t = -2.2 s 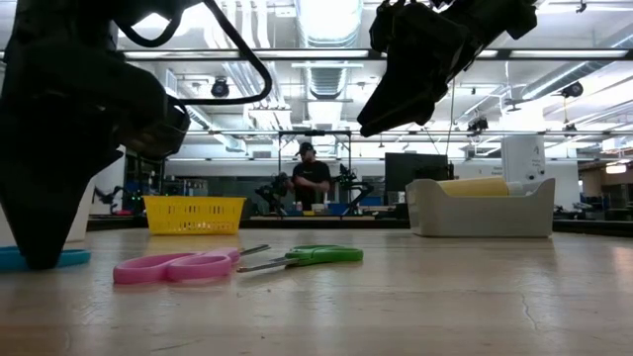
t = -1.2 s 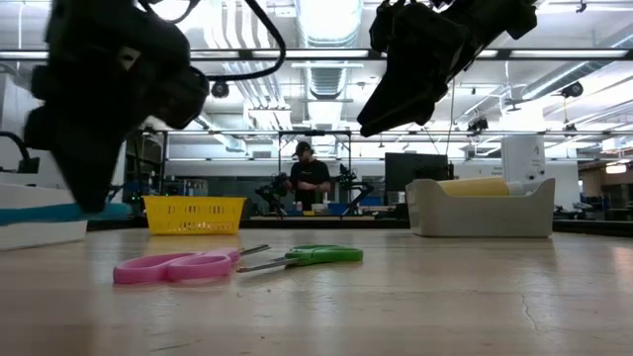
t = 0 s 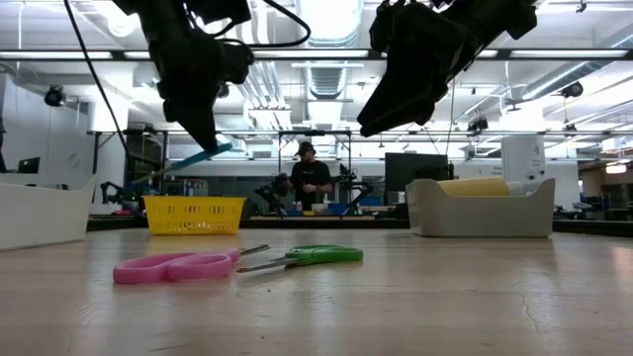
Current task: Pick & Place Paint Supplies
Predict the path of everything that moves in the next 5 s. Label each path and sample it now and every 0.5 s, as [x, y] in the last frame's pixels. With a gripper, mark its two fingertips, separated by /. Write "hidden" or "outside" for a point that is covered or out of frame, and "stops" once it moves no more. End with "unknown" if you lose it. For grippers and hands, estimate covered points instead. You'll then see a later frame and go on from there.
blue scissors: [188, 162] [198, 167] [201, 178] [195, 210] [193, 223] hidden hidden hidden hidden hidden hidden
robot's left gripper: [213, 152]/[213, 152] [222, 160]/[222, 160] [215, 174]/[215, 174] [214, 208]/[214, 208] [216, 210]/[215, 211] [217, 199]/[217, 200] [220, 171]/[223, 170] [209, 163]/[214, 161] [198, 162]/[207, 156] [179, 199]/[193, 194] [157, 228]/[170, 224]

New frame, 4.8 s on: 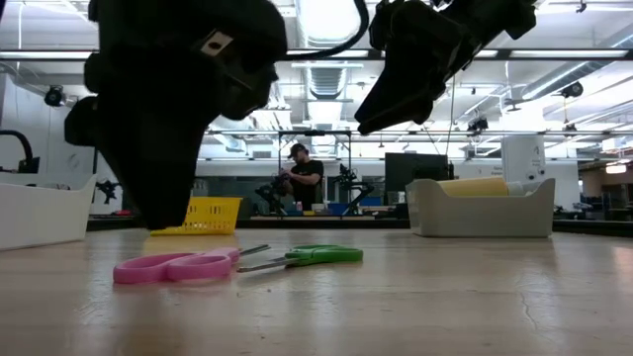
pink scissors: [189, 264] [189, 264] [189, 264] [188, 264] [190, 251] [202, 183] [210, 140] [209, 140] [193, 164] [190, 175] [189, 188]
robot's left gripper: [160, 223]/[174, 219] [150, 238]/[162, 236] [144, 264]/[157, 263] [146, 265]/[148, 264] [156, 255]/[157, 255] [167, 197]/[168, 197] [181, 141]/[182, 141] [191, 141]/[191, 141] [169, 170]/[170, 170] [174, 174]/[174, 174] [186, 181]/[187, 181]

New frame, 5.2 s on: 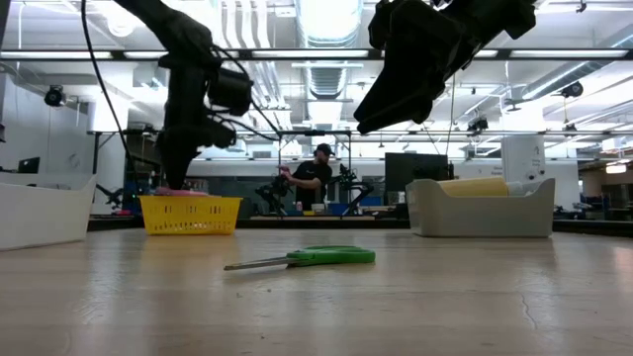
pink scissors: [187, 195] [188, 205] [189, 215] [190, 224] stops
robot's left gripper: [176, 191]/[176, 191] [182, 205]/[182, 205] [182, 205]/[183, 206] [203, 183]/[207, 182] [238, 160]/[241, 158] [289, 128]/[294, 121] [317, 134]/[323, 126] [325, 199]/[331, 195] [314, 225]/[320, 223] [309, 246]/[314, 245] [306, 248]/[311, 248]

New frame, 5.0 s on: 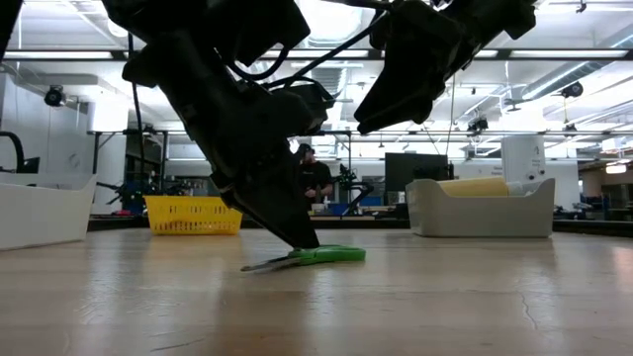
green scissors: [311, 257] [292, 256] [267, 255] [258, 240] [234, 203] [208, 164] [193, 149] [198, 163] [199, 194] [198, 212] [198, 217]
robot's left gripper: [306, 248]/[311, 248] [302, 250]/[304, 251] [302, 250]/[303, 250] [298, 242]/[299, 242] [280, 214]/[280, 214] [239, 166]/[239, 166] [211, 150]/[212, 150] [218, 157]/[219, 157] [218, 196]/[218, 196] [221, 213]/[221, 214] [220, 213]/[221, 214]

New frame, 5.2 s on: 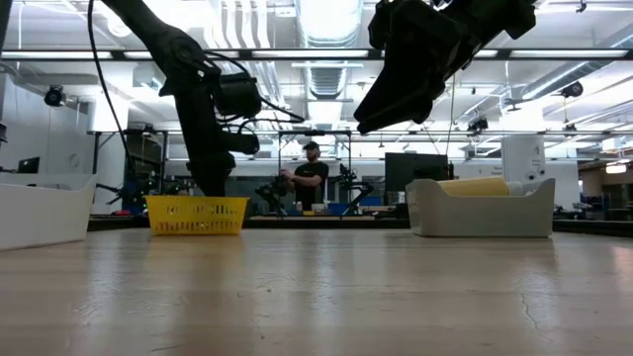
robot's left gripper: [221, 211]/[222, 213] [255, 157]/[256, 156] [266, 89]/[266, 88] [203, 70]/[203, 70] [186, 75]/[186, 75] [190, 92]/[190, 92] [174, 84]/[174, 84] [172, 104]/[172, 104] [175, 116]/[175, 116] stops
robot's right gripper: [357, 119]/[360, 130] [357, 119]/[360, 130] [357, 119]/[360, 130] [357, 119]/[360, 130] [357, 119]/[360, 130] [357, 119]/[360, 130] [357, 119]/[360, 130] [357, 119]/[360, 130] [357, 119]/[360, 130] [357, 118]/[360, 130] [356, 86]/[352, 106]

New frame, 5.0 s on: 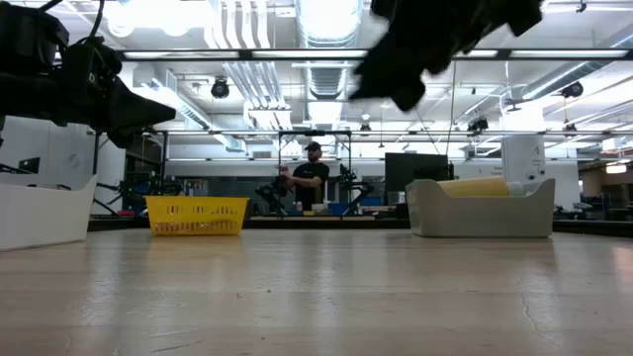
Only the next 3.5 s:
robot's right gripper: [356, 86]/[352, 106] [449, 23]/[431, 51] [538, 37]/[509, 64] [559, 48]/[525, 72] [558, 49]/[524, 74] [556, 58]/[524, 84] stops

